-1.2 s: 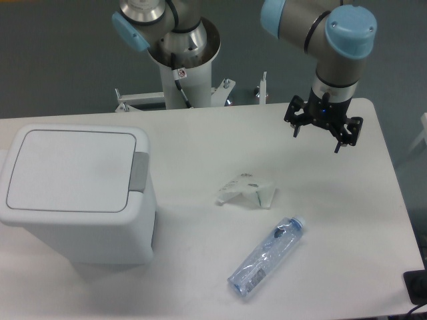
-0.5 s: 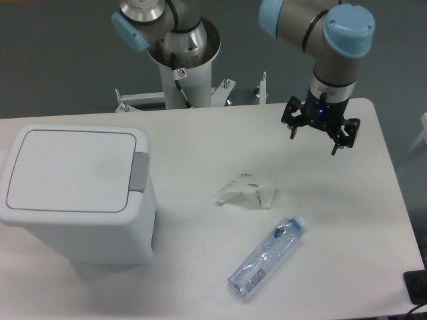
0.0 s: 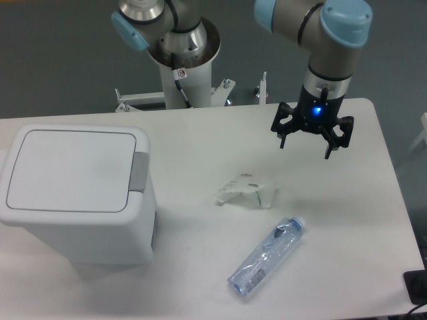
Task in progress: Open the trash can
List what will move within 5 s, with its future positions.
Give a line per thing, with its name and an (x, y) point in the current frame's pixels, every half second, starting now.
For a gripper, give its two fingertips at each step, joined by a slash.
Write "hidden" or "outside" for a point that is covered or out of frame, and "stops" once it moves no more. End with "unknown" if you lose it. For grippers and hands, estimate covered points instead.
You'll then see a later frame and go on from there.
white trash can lid: (71, 171) (71, 171) (71, 171) (71, 171) (71, 171) (71, 171) (71, 171) (71, 171) (71, 171) (57, 165) (31, 154)
gripper: (325, 156)/(284, 146) (318, 162)/(272, 151) (293, 157)/(244, 142) (276, 159)/(227, 149) (232, 174)/(183, 170) (200, 187)/(149, 184) (198, 188)/(148, 186) (193, 174)/(144, 171) (193, 178)/(144, 175) (196, 179)/(148, 176) (195, 181)/(146, 179)

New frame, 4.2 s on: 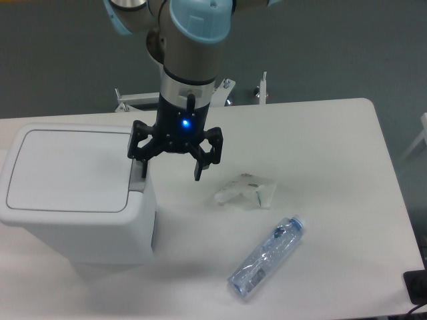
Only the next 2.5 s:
white trash can lid: (71, 171) (45, 160) (19, 149) (13, 147) stops
gripper: (196, 178)/(147, 175) (195, 181)/(147, 178) (195, 181)/(147, 178) (256, 183)/(203, 185) (316, 183)/(265, 179) (351, 173)/(304, 164)

